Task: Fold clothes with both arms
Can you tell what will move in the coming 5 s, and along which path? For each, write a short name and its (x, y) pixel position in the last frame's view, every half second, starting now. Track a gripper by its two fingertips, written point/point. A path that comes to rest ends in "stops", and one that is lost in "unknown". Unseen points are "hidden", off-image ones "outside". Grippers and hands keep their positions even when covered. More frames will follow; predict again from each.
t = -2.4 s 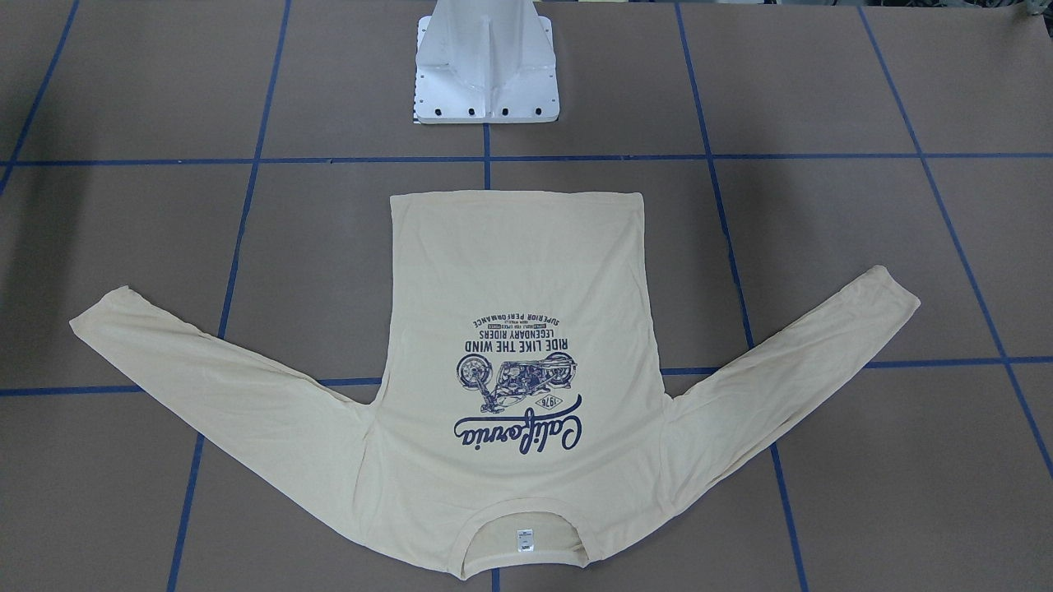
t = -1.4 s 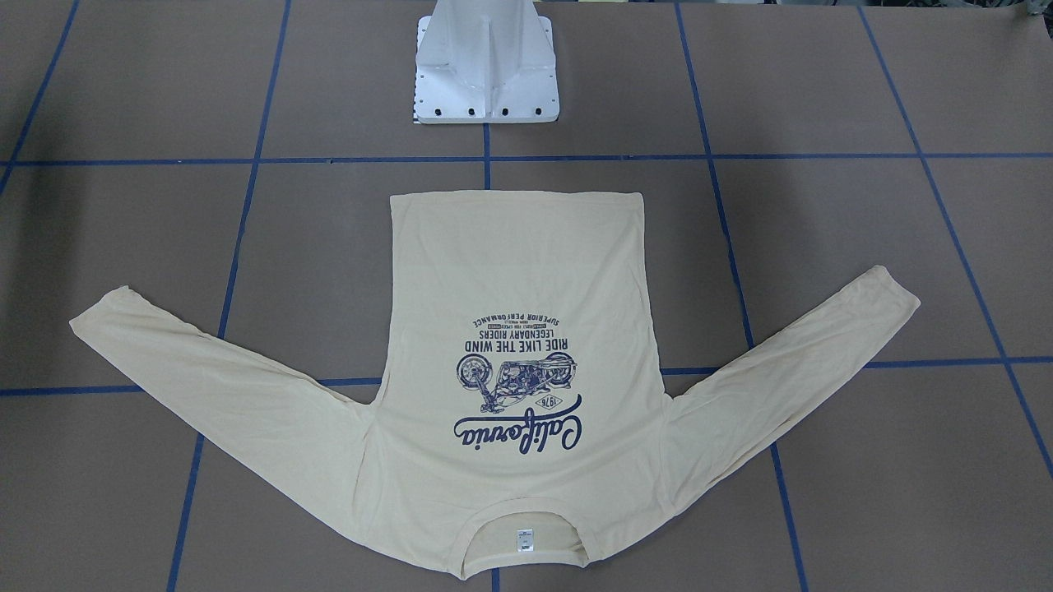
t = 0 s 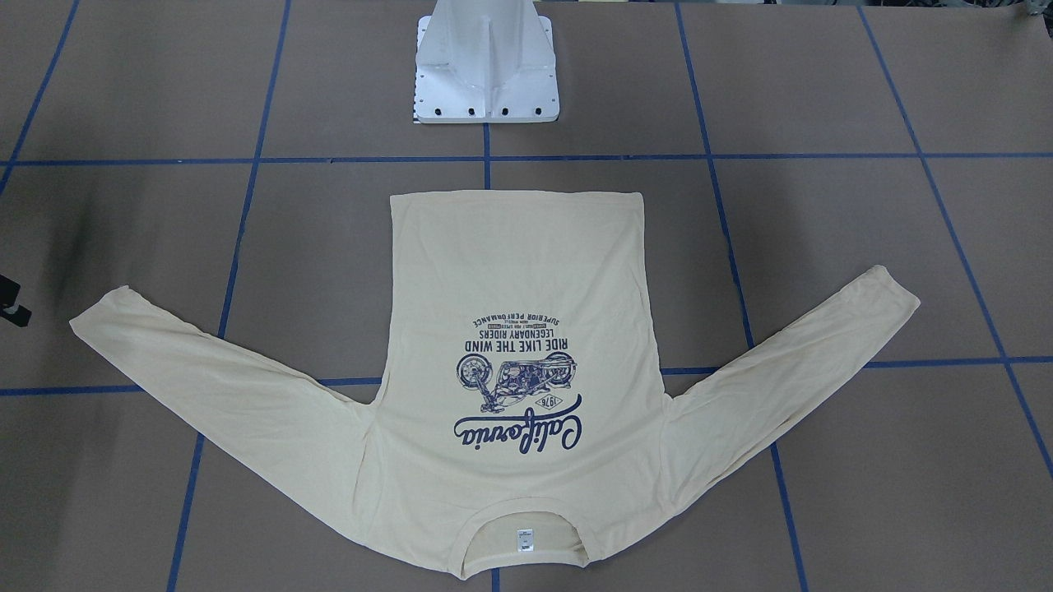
cream long-sleeve printed shirt: (508, 393) (508, 393) (508, 393) (508, 393) (508, 393) (509, 393) (512, 394) (515, 395) (525, 395) (533, 394) (540, 393)
robot's right gripper: (43, 326)/outside (96, 324)/(39, 331) (106, 323)/(56, 331) (101, 327)/(70, 332) (100, 325)/(72, 330) (89, 323)/(77, 325) (95, 323)/(95, 323) (121, 352)/(120, 352) (198, 381)/(197, 381) (360, 391)/(359, 391) (528, 419)/(527, 419)

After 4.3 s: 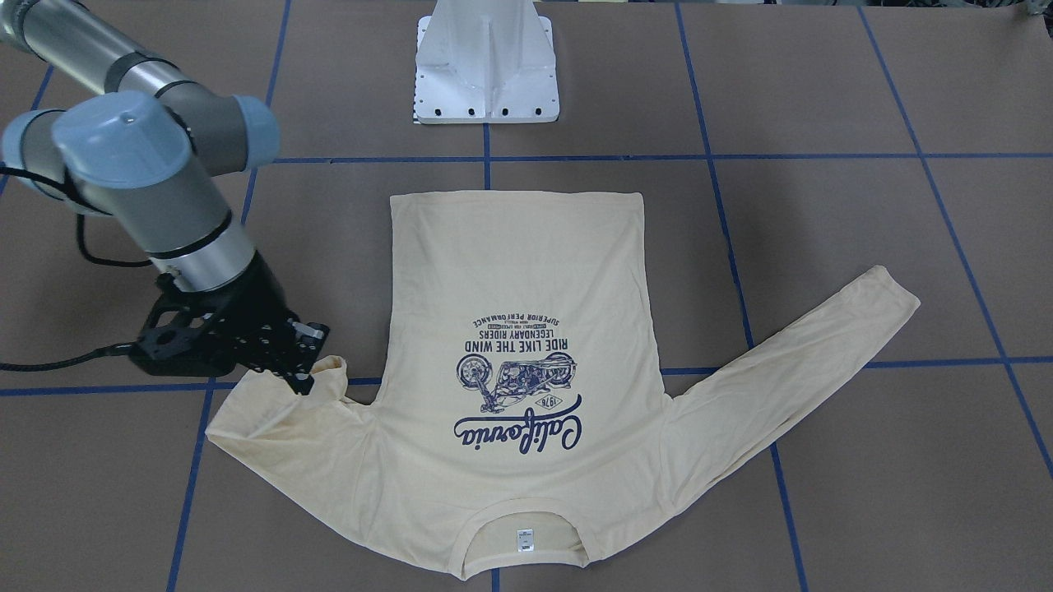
cream long-sleeve printed shirt: (531, 395) (537, 393) (547, 391) (556, 390) stops
robot's left gripper: outside outside outside outside outside outside outside/(1013, 281) (1017, 275)/(958, 263) (957, 265)/(906, 256) (915, 266)/(874, 258) (902, 269)/(866, 263)
robot's right gripper: (306, 389)/(305, 389) (477, 414)/(476, 414) (607, 408)/(606, 408) (676, 383)/(668, 383) (732, 367)/(661, 362) (657, 367)/(579, 361) (463, 353)/(387, 354) (258, 333)/(177, 346) (115, 319)/(31, 339) (67, 311)/outside (66, 310)/outside

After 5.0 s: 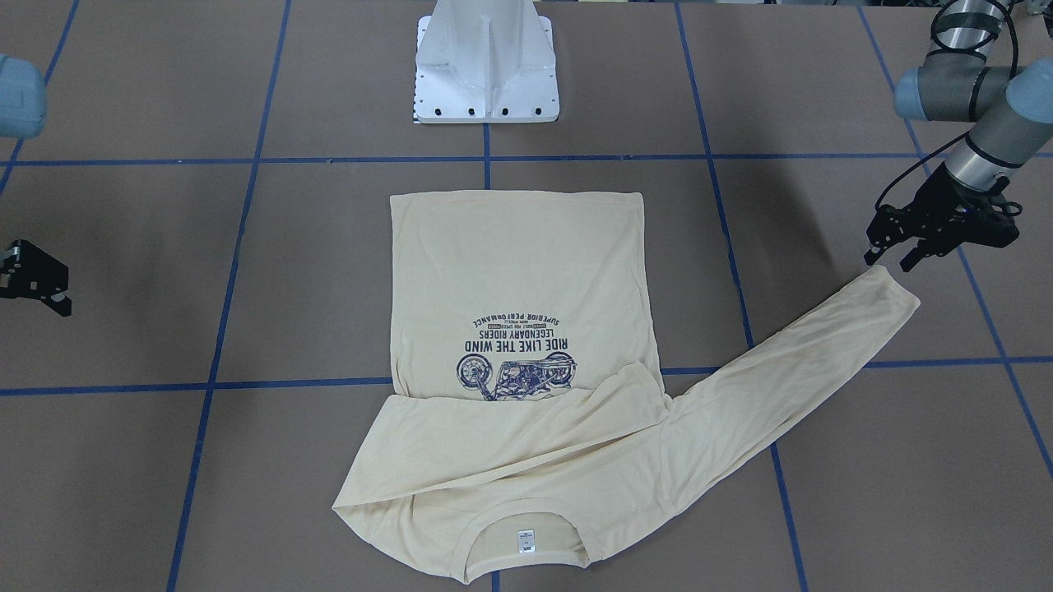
cream long-sleeve printed shirt: (556, 390) (556, 390) (556, 390) (556, 390) (556, 390) (556, 390) (556, 390) (553, 391) (539, 391) (528, 391) (522, 389)
robot's left gripper: (902, 269)/(867, 263) (899, 276)/(867, 270) (895, 279)/(866, 274) (891, 279)/(863, 274) (887, 278)/(863, 274) (884, 277)/(869, 274) (873, 274)/(873, 274) (846, 285)/(846, 285) (752, 302)/(752, 302) (623, 347)/(623, 347) (436, 401)/(436, 401)

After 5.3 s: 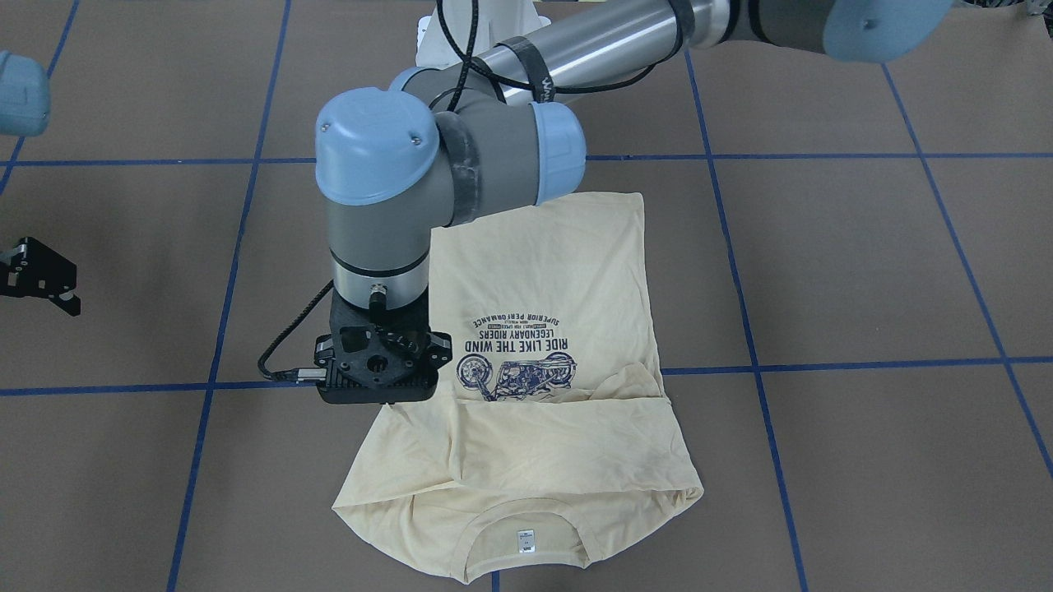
robot's left gripper: (391, 399)/(390, 399) (369, 387)/(320, 391) (448, 362)/(374, 352) (593, 321)/(530, 301) (681, 254)/(624, 232) (677, 219)/(628, 202) (652, 201)/(610, 190) (637, 195)/(605, 189) (641, 194)/(614, 191) stops
robot's right gripper: (75, 309)/outside (78, 310)/outside (143, 304)/(63, 321) (277, 249)/(206, 258) (372, 186)/(311, 191) (394, 162)/(336, 166) stops

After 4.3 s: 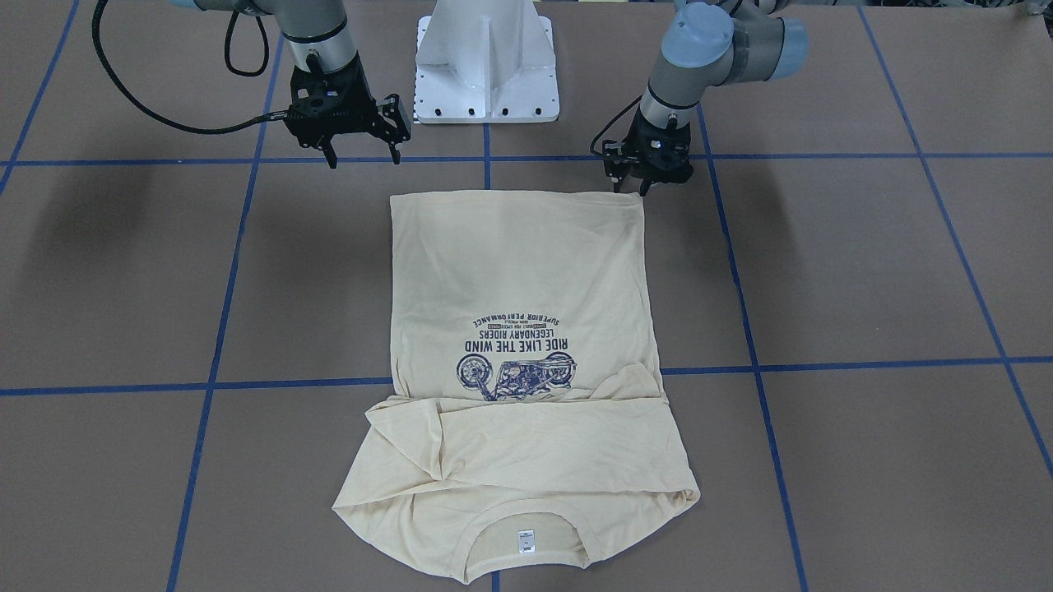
robot's right gripper: (395, 162)/(337, 166) (395, 162)/(338, 166) (397, 161)/(339, 166) (397, 161)/(340, 166) (398, 161)/(340, 165) (398, 160)/(341, 165) (398, 160)/(341, 164) (399, 159)/(341, 164) (398, 160)/(341, 164) (405, 169)/(349, 170) (416, 192)/(368, 194)

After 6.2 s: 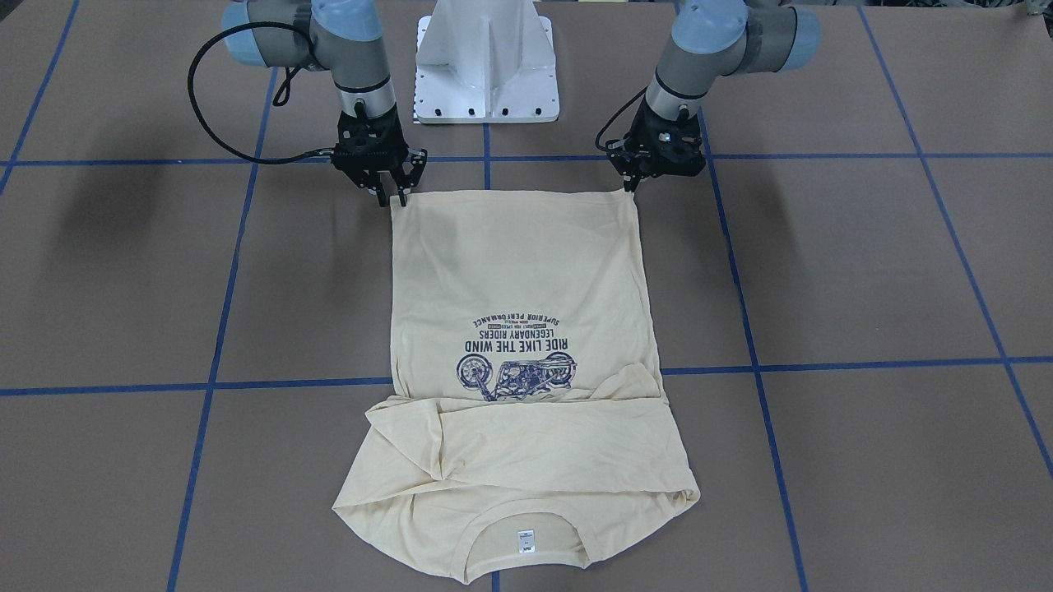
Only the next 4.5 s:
cream long-sleeve printed shirt: (518, 388) (518, 388) (518, 388) (516, 374) (508, 291) (506, 269) (508, 289) (509, 304) (510, 312) (512, 321)
robot's left gripper: (628, 191)/(628, 191) (628, 190)/(628, 190) (627, 189)/(627, 189) (617, 167)/(617, 167) (606, 75)/(605, 75) (610, 28)/(609, 28) (606, 126)/(606, 126) (639, 191)/(639, 191) (656, 254)/(656, 254) (665, 319)/(664, 319)
robot's right gripper: (404, 204)/(383, 205) (399, 203)/(392, 203) (397, 202)/(396, 202) (399, 181)/(399, 181) (382, 95)/(381, 95) (372, 50)/(372, 50) (377, 130)/(377, 131) (354, 214)/(353, 214) (356, 270)/(356, 270) (370, 341)/(370, 341)

